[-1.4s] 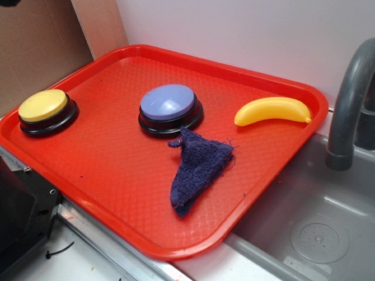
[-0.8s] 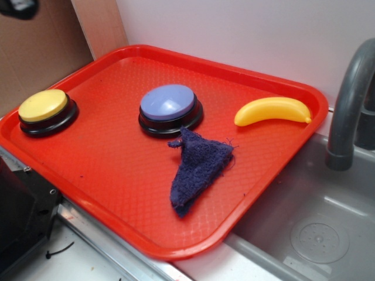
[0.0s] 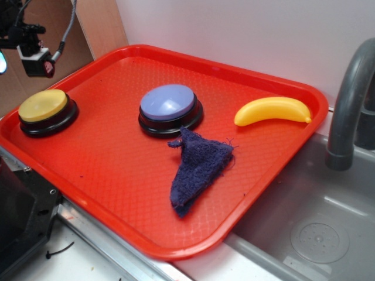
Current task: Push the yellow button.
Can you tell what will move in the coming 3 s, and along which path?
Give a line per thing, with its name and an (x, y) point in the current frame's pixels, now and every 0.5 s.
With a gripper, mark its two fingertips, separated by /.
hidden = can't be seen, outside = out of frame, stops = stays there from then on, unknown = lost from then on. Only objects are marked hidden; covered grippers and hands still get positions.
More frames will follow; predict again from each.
robot's right gripper: (1, 70)/(42, 73) (16, 91)/(53, 95) (25, 93)/(61, 98) (15, 77)/(52, 84) (8, 62)/(47, 69) (5, 53)/(45, 60) (1, 44)/(42, 51)

